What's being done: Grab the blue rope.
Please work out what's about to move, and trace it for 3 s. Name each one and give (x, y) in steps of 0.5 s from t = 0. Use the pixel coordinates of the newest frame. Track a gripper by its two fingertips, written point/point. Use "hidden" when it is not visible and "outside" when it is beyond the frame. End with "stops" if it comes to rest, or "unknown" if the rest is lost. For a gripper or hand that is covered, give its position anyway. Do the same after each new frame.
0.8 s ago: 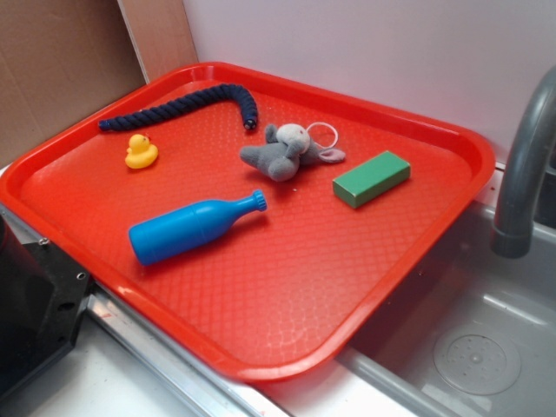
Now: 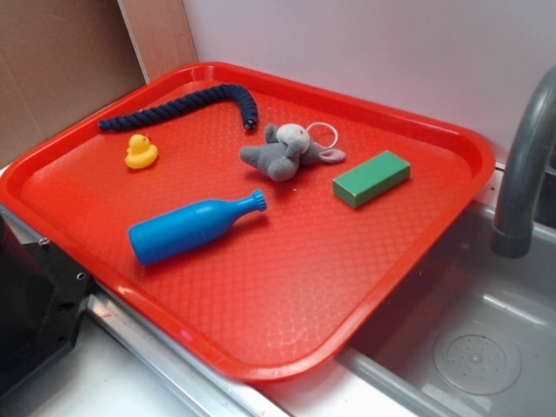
robot's right gripper: outside outside outside (175, 45)/(199, 78) (155, 88)/(178, 115) (157, 111)/(171, 126) (158, 114)/(167, 123)

